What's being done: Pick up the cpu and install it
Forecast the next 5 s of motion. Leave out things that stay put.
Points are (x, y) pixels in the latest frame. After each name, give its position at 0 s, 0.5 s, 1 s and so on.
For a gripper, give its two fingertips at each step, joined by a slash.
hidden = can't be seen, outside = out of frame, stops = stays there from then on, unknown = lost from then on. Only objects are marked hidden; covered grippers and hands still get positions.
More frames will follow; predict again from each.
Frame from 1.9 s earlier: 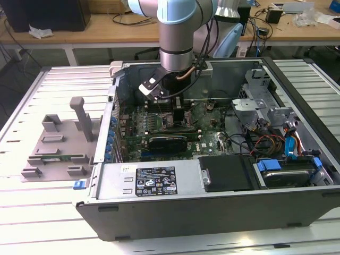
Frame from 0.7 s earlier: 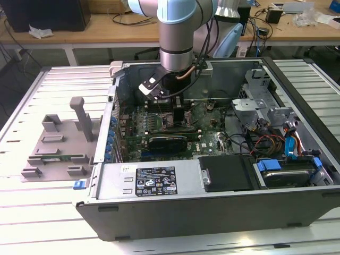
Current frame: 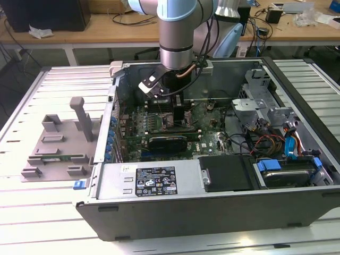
gripper: (177, 125)/(175, 112) (177, 125)/(175, 113) (176, 122)/(176, 117) stops

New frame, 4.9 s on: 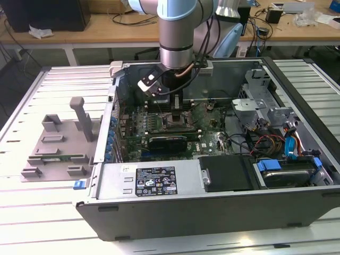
gripper: (176, 120)/(176, 119) (176, 117)/(176, 117) (176, 113)/(176, 113) (176, 109)/(176, 109) (177, 104)/(177, 104) stops

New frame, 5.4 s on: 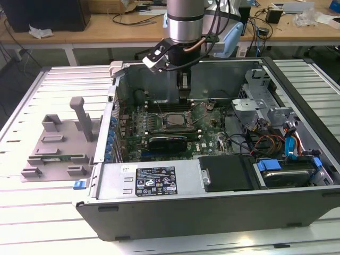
gripper: (181, 104)/(181, 104) (187, 104)/(187, 103) (192, 104)/(192, 103) (201, 103)/(201, 103) (207, 103)/(207, 103) (213, 103)/(213, 103) (213, 106)/(213, 106) (212, 110)/(212, 110) stops

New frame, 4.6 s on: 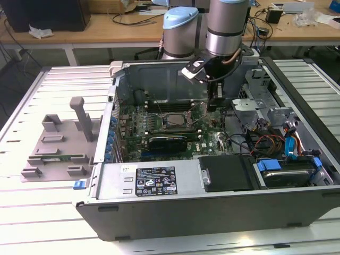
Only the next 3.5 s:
metal CPU socket retention frame: (198, 113) (197, 113) (196, 112) (195, 111) (192, 110) (190, 110) (187, 111) (179, 117)
gripper: (211, 111)/(211, 111) (210, 111)/(210, 111) (207, 111)/(207, 111) (204, 110)/(204, 110) (200, 110)/(200, 110) (197, 110)/(197, 109) (193, 109)/(193, 109) (192, 109)/(192, 109)

